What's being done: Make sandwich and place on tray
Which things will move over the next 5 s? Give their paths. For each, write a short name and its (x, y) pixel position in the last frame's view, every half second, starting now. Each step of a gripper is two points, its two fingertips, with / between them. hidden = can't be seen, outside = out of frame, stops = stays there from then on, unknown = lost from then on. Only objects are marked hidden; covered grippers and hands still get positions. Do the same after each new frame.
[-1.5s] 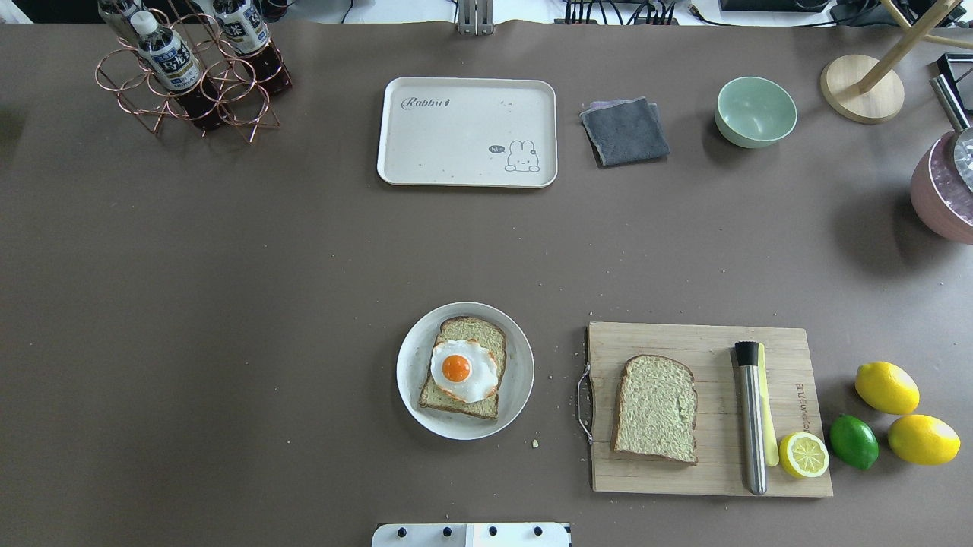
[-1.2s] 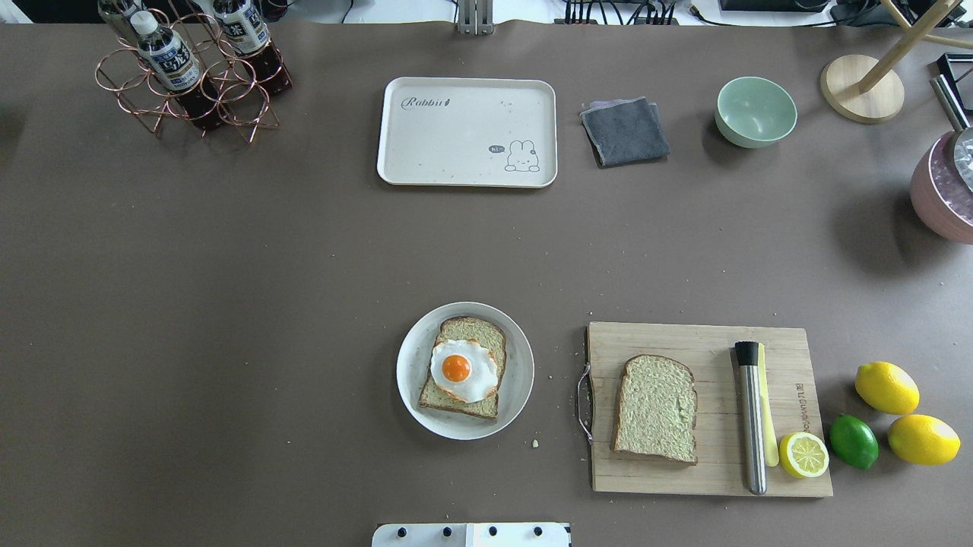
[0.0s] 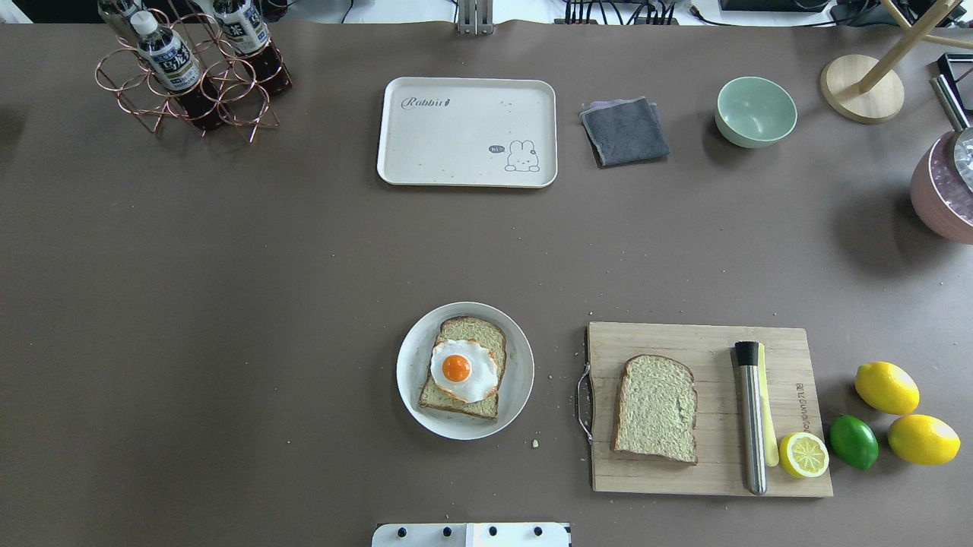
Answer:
plain bread slice: (657, 409) (657, 409) (657, 409) (657, 409) (657, 409) (656, 409) (655, 410) (641, 396) (589, 383) (509, 375) (458, 359)
robot's right gripper: outside outside (845, 266)/(901, 274) (732, 319)/(786, 332) (666, 374)/(718, 384) (658, 392)/(705, 401) (662, 394)/(694, 400) (674, 379)/(679, 380) (609, 363)/(613, 364) (530, 358)/(534, 358) (486, 341)/(490, 342)

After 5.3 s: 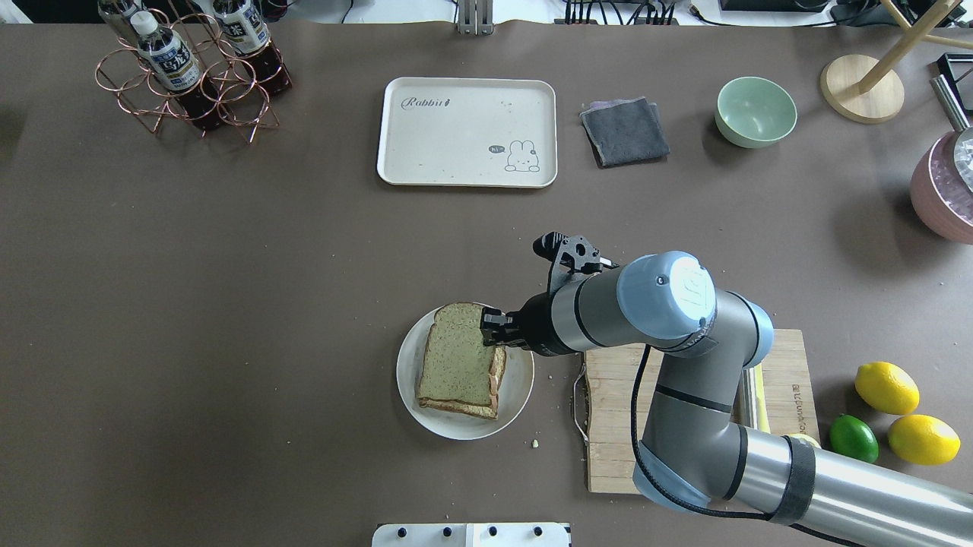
plain bread slice: (459, 356) (458, 353) (459, 354) (460, 355) (461, 356) (461, 356) (461, 356) (466, 364) (471, 342) (470, 256) (471, 166)
round white plate: (465, 371) (465, 371) (465, 371) (465, 371) (465, 371) (465, 371) (465, 371) (468, 374) (471, 347) (470, 261) (472, 175)
bread slice with egg topping: (464, 368) (464, 368) (464, 368) (464, 368) (464, 368) (464, 368) (464, 368) (467, 372) (470, 347) (471, 262) (473, 175)
robot's left gripper: outside outside (68, 256)/(123, 249) (260, 323)/(312, 320) (354, 358)/(399, 358) (374, 365)/(408, 365) (388, 374)/(417, 374) (402, 379)/(412, 379) (408, 360)/(409, 360) (409, 273)/(411, 273) (415, 184)/(416, 184)
robot's right gripper: (488, 338)/(493, 340) (479, 330)/(503, 337) (512, 291)/(563, 310) (609, 236)/(658, 257) (666, 233)/(714, 252) (676, 236)/(724, 255) (678, 237)/(726, 255) (680, 238)/(727, 257) (679, 237)/(726, 256) (681, 237)/(729, 255) (708, 252)/(756, 268)

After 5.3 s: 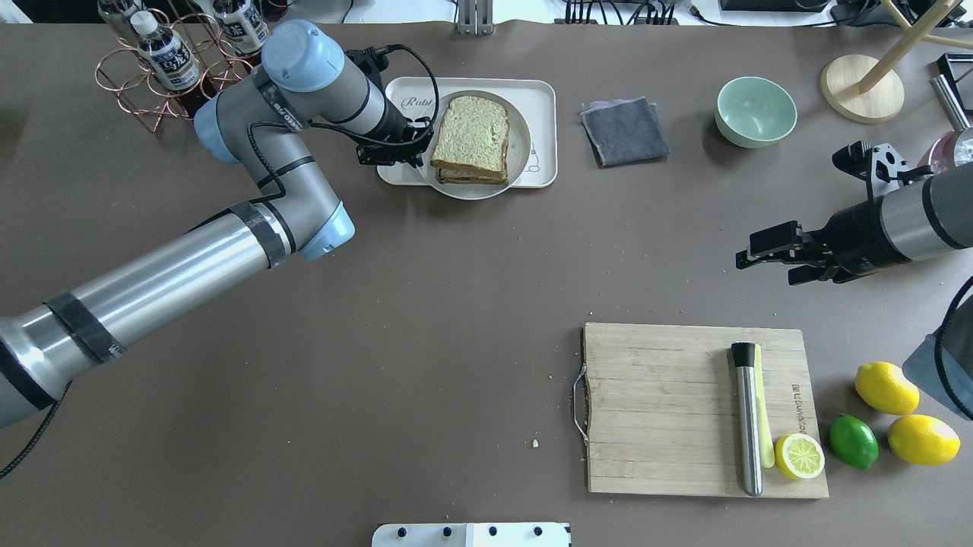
robot's left gripper: (418, 164)/(419, 163) (419, 152)/(420, 151) (413, 147)/(427, 142) (382, 171)/(420, 152) (313, 202)/(352, 180) (207, 240)/(247, 225) (92, 240)/(135, 242) outside/(9, 228) outside outside outside
robot's right gripper: (737, 262)/(785, 277) (751, 268)/(800, 282) (750, 267)/(799, 281) (755, 265)/(804, 279) (831, 267)/(880, 278) (934, 281)/outside outside outside outside outside outside

